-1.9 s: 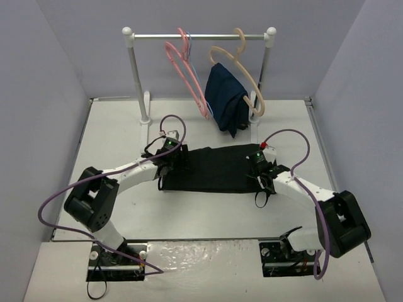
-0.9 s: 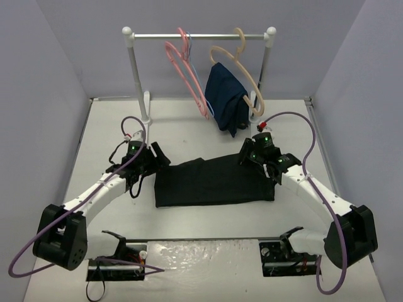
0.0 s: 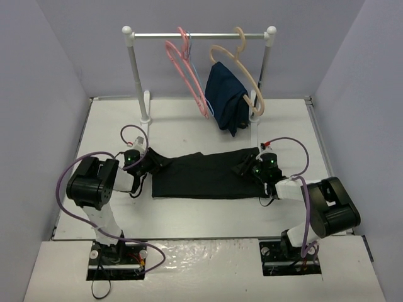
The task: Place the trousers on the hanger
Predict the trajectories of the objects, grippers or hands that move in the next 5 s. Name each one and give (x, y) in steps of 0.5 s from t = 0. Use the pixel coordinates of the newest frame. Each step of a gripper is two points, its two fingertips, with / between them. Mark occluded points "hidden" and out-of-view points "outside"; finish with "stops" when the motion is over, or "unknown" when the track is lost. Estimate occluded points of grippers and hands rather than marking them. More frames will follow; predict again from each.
robot's left gripper: (168, 161)/(169, 160) (155, 149)/(158, 146) (162, 188)/(166, 186) (152, 185)/(157, 182) (159, 180)/(163, 178) (162, 175)/(165, 173) (195, 155)/(197, 154) (197, 156)/(201, 154) (165, 132)/(182, 126) (171, 84)/(193, 77) (184, 86)/(206, 81)
robot's right gripper: (234, 170)/(238, 172) (236, 165)/(242, 167) (235, 169)/(241, 171) (233, 171)/(235, 172) (229, 190)/(229, 190) (234, 183)/(235, 183) (234, 172)/(240, 172) (237, 169)/(245, 169) (235, 148)/(251, 146) (236, 153)/(258, 151) (238, 158)/(259, 156)

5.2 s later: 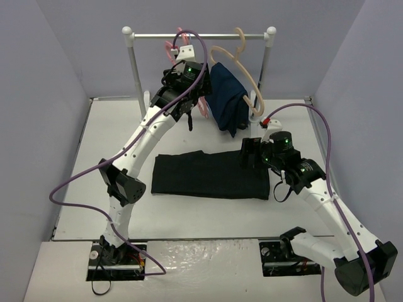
black trousers: (212, 175) (212, 175) (212, 175) (212, 175) (212, 175) (212, 175) (212, 175) (212, 175) (212, 175) (215, 177) (226, 183)
pink plastic hanger: (186, 75) (184, 75) (183, 75) (181, 75) (180, 75) (180, 75) (172, 69) (160, 72) (144, 106) (131, 137) (139, 151)
robot's left gripper: (180, 88)/(202, 84) (177, 90)/(197, 87) (175, 90)/(190, 87) (177, 89)/(185, 88) (178, 91)/(184, 90) (181, 91)/(181, 91) (177, 87)/(177, 87) (163, 87)/(164, 87) (144, 119)/(145, 119) (127, 160)/(127, 160) (130, 170)/(131, 170)
robot's right gripper: (238, 158)/(259, 156) (238, 160)/(259, 158) (238, 160)/(259, 158) (238, 161)/(259, 159) (238, 161)/(259, 159) (238, 162)/(259, 159) (237, 164)/(258, 161) (237, 165)/(258, 162) (221, 174)/(240, 169) (193, 189)/(211, 181) (208, 197)/(228, 192)

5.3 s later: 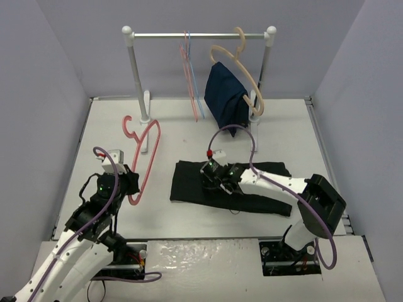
black trousers: (232, 186) (232, 186) (232, 186) (232, 186) (227, 183) (221, 180) (213, 177) (212, 178) (211, 178) (213, 179) (215, 180)
pink plastic hanger: (142, 159) (140, 160) (137, 162) (134, 164) (144, 162) (157, 159) (162, 158) (162, 160) (163, 162) (165, 162) (167, 163)
robot's left gripper: (136, 173)/(136, 173) (135, 175)/(135, 175) (130, 178)/(130, 178) (130, 179)/(130, 179) (138, 179)/(138, 179) (150, 175)/(150, 175) (157, 174)/(157, 174) (159, 176)/(160, 176) (158, 178)/(158, 178) (160, 177)/(160, 177) (162, 179)/(163, 179)
robot's right gripper: (209, 193)/(229, 188) (180, 182)/(194, 178) (172, 183)/(186, 180) (176, 182)/(183, 180) (181, 175)/(182, 175) (176, 157)/(177, 157) (171, 153)/(171, 153) (164, 155)/(169, 155) (170, 156)/(174, 156) (167, 168)/(167, 168) (164, 176)/(164, 176)

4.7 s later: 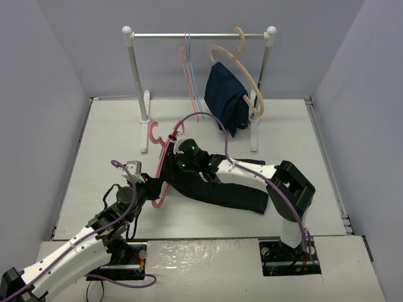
robot's left gripper: (161, 178)/(161, 178) (161, 178)/(161, 178) (160, 179)/(160, 179) (161, 179)/(161, 179) (161, 179)/(161, 179) (161, 178)/(162, 178) (162, 179)/(162, 179) (147, 173)/(165, 171) (140, 170)/(155, 162) (155, 167)/(166, 159) (163, 168)/(171, 160)
robot's right gripper: (164, 174)/(164, 174) (164, 174)/(164, 174) (171, 166)/(176, 162) (166, 159)/(176, 148) (158, 151)/(166, 140) (157, 151)/(163, 143) (161, 148)/(162, 146) (167, 147)/(168, 146) stops

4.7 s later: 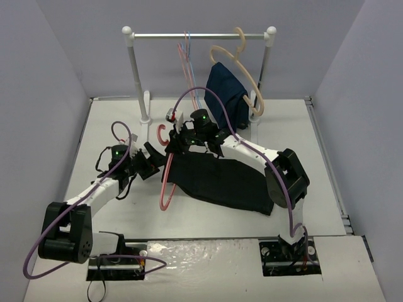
black trousers: (219, 181) (219, 181) (218, 180) (208, 171) (204, 170) (199, 167) (192, 159) (205, 153) (190, 155) stops
pink plastic hanger: (173, 164) (173, 164) (174, 165) (180, 168) (187, 171) (189, 164) (188, 148) (189, 134) (180, 139) (173, 136) (168, 136)
robot's left gripper: (160, 168)/(169, 160) (167, 170)/(174, 163) (171, 163)/(171, 163) (167, 147)/(167, 147) (161, 146)/(161, 146) (153, 153)/(153, 153) (159, 159)/(160, 159) (159, 161)/(173, 158) (125, 128)/(146, 130) (156, 140)/(176, 148) (165, 144)/(169, 145)
robot's right gripper: (167, 150)/(168, 148) (167, 149)/(167, 148) (169, 152)/(170, 150) (175, 153)/(176, 151) (181, 157)/(182, 155) (185, 152)/(186, 150) (182, 132)/(183, 130) (182, 115)/(183, 112) (177, 119)/(178, 117) (169, 117)/(171, 116) (171, 114)/(172, 113)

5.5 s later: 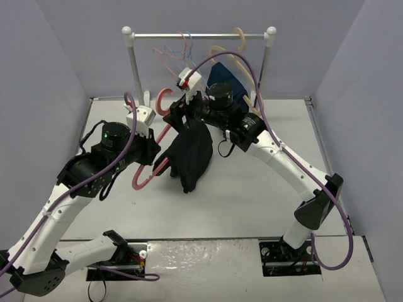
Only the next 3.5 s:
black trousers: (188, 153) (173, 145) (166, 122) (164, 100) stops
pink plastic hanger: (163, 137) (151, 126) (150, 96) (151, 73) (155, 75) stops
robot's left gripper: (160, 147)/(160, 147) (141, 133)/(142, 133) (148, 97)/(148, 97) (151, 76)/(151, 76) (156, 82)/(156, 82) (131, 80)/(155, 80) (96, 144)/(122, 142) (91, 180)/(117, 176)
robot's right gripper: (165, 116)/(175, 105) (199, 115)/(220, 99) (228, 133)/(251, 120) (240, 140)/(265, 129) (246, 144)/(271, 134) (254, 143)/(280, 136) (268, 143)/(297, 140) (273, 156)/(300, 155)

